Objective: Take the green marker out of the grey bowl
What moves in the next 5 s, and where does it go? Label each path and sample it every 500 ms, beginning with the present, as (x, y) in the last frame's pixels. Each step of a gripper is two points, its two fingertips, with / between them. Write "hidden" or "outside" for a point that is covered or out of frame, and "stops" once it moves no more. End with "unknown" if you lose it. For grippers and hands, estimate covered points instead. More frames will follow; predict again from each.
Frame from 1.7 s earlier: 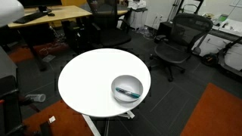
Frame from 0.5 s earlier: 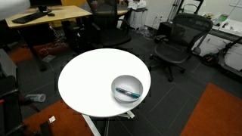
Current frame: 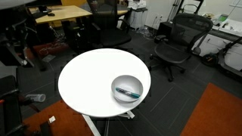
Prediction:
gripper: (30, 66)/(36, 43) (54, 65)/(64, 46) (74, 69)/(85, 52) (89, 72)/(100, 57) (103, 79)/(112, 65) (112, 85)/(120, 71) (120, 87)/(126, 74) (126, 92)/(131, 79) (128, 96)/(133, 83) (127, 98)/(132, 87) (129, 97)/(131, 92)

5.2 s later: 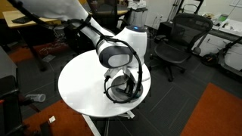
green marker: (128, 93) (129, 90) (130, 88) (127, 81) (118, 69) (106, 60) (96, 60) (87, 60) (86, 65) (89, 69) (93, 72)
gripper: (130, 96)/(131, 94) (131, 95)/(132, 93) (132, 91)/(133, 89) (130, 84)/(131, 82) (122, 73)/(122, 70) (108, 61)/(109, 58) (95, 57)/(95, 55) (90, 61)/(89, 59) (90, 67)/(89, 65) (93, 71)/(93, 69) (96, 74)/(96, 72)

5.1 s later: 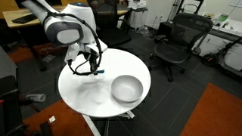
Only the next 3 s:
green marker: (93, 73) (94, 75) (95, 77) (95, 77) (95, 77) (95, 77) (95, 79)
gripper: (96, 74)/(96, 72) (98, 76)/(98, 74) (98, 78)/(98, 72) (100, 74)/(99, 64) (98, 69)/(96, 58) (94, 63)/(91, 51) (90, 57)/(87, 45)

